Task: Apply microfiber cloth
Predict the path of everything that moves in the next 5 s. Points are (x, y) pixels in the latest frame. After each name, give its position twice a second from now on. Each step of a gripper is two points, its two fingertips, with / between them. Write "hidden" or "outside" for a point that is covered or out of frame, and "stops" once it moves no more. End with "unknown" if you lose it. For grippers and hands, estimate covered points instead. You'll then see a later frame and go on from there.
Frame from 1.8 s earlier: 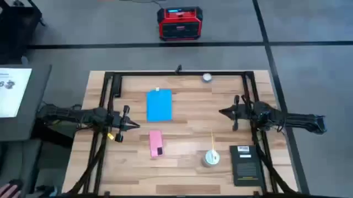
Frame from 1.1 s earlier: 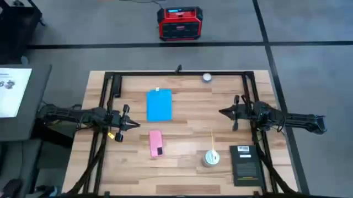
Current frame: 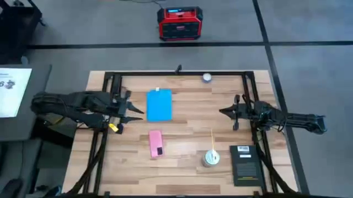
pink smartphone: (156, 144) (156, 144) (156, 144) (156, 144) (156, 144) (159, 142) (166, 137) (166, 133) stops
left gripper: (145, 113)/(143, 119) (148, 121)/(146, 128) (152, 129)/(148, 136) (154, 135)/(150, 142) (152, 137)/(149, 143) (154, 136)/(151, 141) (162, 132)/(159, 136) (167, 128)/(166, 130) (161, 120)/(161, 124) (154, 114)/(154, 119) (153, 116)/(153, 120)
right gripper: (219, 110)/(219, 111) (220, 110)/(220, 111) (221, 110)/(221, 112) (222, 111)/(222, 112) (222, 111)/(222, 112) (222, 111)/(222, 112) (222, 110)/(222, 111) (222, 109)/(222, 110) (221, 107)/(221, 109) (206, 102)/(206, 104) (192, 103)/(192, 104)

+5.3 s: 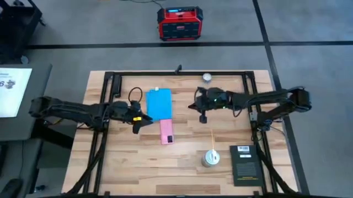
pink smartphone: (167, 131) (167, 131) (167, 131) (167, 131) (166, 132) (166, 132) (166, 132) (166, 132) (165, 132) (161, 132) (156, 132)
left gripper: (153, 119)/(153, 123) (151, 124)/(151, 125) (154, 127)/(154, 128) (157, 129)/(157, 131) (158, 129)/(158, 131) (159, 129)/(159, 130) (159, 128)/(159, 129) (159, 128)/(159, 130) (160, 129)/(160, 131) (159, 131)/(159, 132) (156, 129)/(156, 131)
right gripper: (188, 106)/(188, 107) (186, 113)/(186, 114) (183, 117)/(183, 118) (179, 121)/(179, 123) (177, 124)/(177, 126) (175, 127)/(175, 129) (173, 129)/(173, 131) (173, 129)/(173, 131) (172, 129)/(172, 131) (170, 130)/(170, 132) (169, 130)/(169, 133)

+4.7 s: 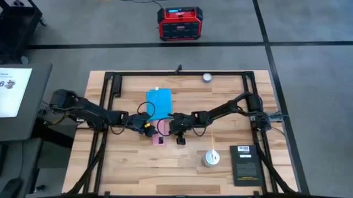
left gripper: (158, 131)/(158, 133) (154, 128)/(154, 130) (151, 130)/(151, 133) (155, 131)/(154, 134) stops

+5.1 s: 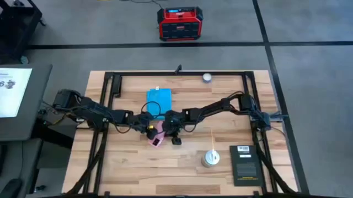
pink smartphone: (160, 133) (158, 137) (157, 135) (156, 134) (153, 130) (150, 126) (148, 122) (145, 119) (144, 118) (145, 117) (147, 117)
left gripper: (157, 131)/(156, 135) (158, 137)/(161, 141) (156, 135)/(160, 138) (155, 133)/(159, 135) (154, 130)/(157, 131) (152, 126)/(155, 126) (151, 122)/(154, 122) (150, 119)/(152, 119) (150, 117)/(151, 118) (151, 116)/(153, 118) (154, 116)/(155, 117)
right gripper: (164, 131)/(164, 134) (163, 131)/(163, 133) (163, 129)/(163, 131) (163, 127)/(163, 129) (166, 124)/(166, 126) (173, 120)/(173, 122) (184, 118)/(184, 120) (196, 113)/(197, 115) (210, 107)/(210, 108) (218, 114)/(218, 115) (222, 128)/(222, 129)

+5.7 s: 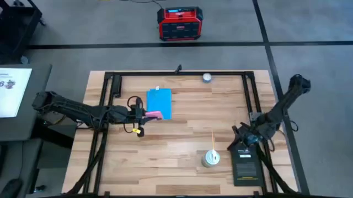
pink smartphone: (151, 116) (151, 116) (151, 116) (151, 115) (154, 112) (160, 108) (161, 110) (162, 115) stops
small silver-topped bottle: (211, 158) (210, 158) (208, 158) (205, 157) (204, 156) stops
orange-handled swab: (213, 144) (213, 144) (210, 144) (204, 144) (201, 144) (199, 143) stops
left gripper: (157, 115)/(158, 117) (157, 115)/(158, 117) (157, 115)/(158, 117) (157, 114)/(159, 116) (160, 112)/(161, 113) (166, 107)/(168, 109) (168, 110)/(169, 112) (168, 115)/(169, 116) (168, 116)/(169, 118) stops
right gripper: (227, 148)/(227, 150) (222, 155)/(222, 156) (216, 157)/(217, 158) (213, 154)/(213, 155) (211, 152)/(211, 153) (210, 150)/(210, 152) (206, 141)/(206, 142) (201, 129)/(201, 130) (192, 123)/(191, 126) (182, 118)/(181, 123) (172, 113)/(170, 120)

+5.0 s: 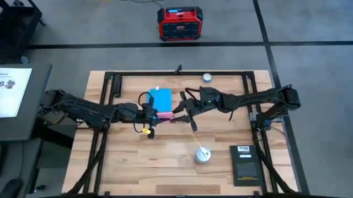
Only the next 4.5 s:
pink smartphone: (162, 117) (163, 115) (163, 115) (164, 113) (165, 111) (165, 112) (165, 111) (166, 109) (168, 107) (170, 108)
left gripper: (169, 117)/(170, 119) (169, 115)/(170, 117) (168, 113)/(169, 118) (167, 111)/(168, 116) (164, 109)/(165, 113) (165, 111)/(167, 113) (166, 110)/(167, 112) (167, 107)/(168, 110) (169, 106)/(171, 108) (171, 107)/(172, 109)
right gripper: (172, 113)/(170, 120) (171, 111)/(169, 115) (171, 111)/(169, 115) (172, 109)/(170, 113) (172, 108)/(170, 111) (172, 108)/(170, 112) (174, 107)/(172, 112) (181, 112)/(181, 116) (192, 124)/(192, 125) (197, 132)/(198, 134)

